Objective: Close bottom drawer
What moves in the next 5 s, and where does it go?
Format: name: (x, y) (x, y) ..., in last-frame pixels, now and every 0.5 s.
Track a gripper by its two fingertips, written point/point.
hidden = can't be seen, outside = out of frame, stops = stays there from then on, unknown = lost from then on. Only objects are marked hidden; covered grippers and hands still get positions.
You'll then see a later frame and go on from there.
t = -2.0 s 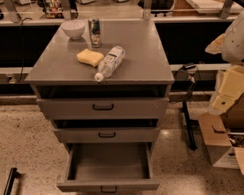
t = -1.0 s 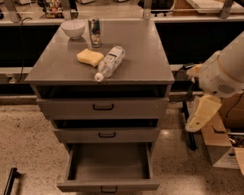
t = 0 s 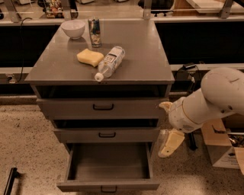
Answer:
robot gripper with yellow fingers: (160, 105)/(161, 156) (151, 113)/(154, 162) (143, 123)/(146, 171) (138, 130)/(140, 176) (130, 138)/(133, 182) (123, 147)/(126, 188) (120, 152)/(123, 193) (118, 157)/(121, 192) (117, 170)/(118, 188) (119, 180)/(120, 186) (119, 184)/(120, 186)

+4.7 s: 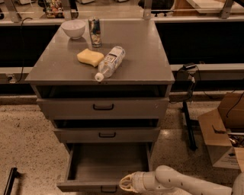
robot gripper with yellow fingers: (120, 183)/(120, 185) (119, 184)/(120, 187) (119, 187)/(120, 190) (120, 191)/(120, 193) (122, 193)/(123, 193) (122, 193)/(122, 193) (121, 192)/(121, 193) (119, 191)/(119, 193) (118, 190)/(119, 192) stops

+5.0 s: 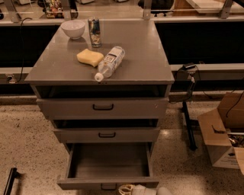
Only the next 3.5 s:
grey drawer with black handle: (109, 167) (109, 164) (109, 161) (109, 158) (109, 156) (109, 153) (109, 152) (109, 150)
robot gripper with yellow fingers: (119, 188)/(119, 190) (116, 182)/(116, 185) (116, 177)/(115, 179) (116, 172)/(116, 174) (117, 167)/(117, 169) (117, 163)/(117, 165) (117, 159)/(117, 161) (117, 155)/(117, 157)

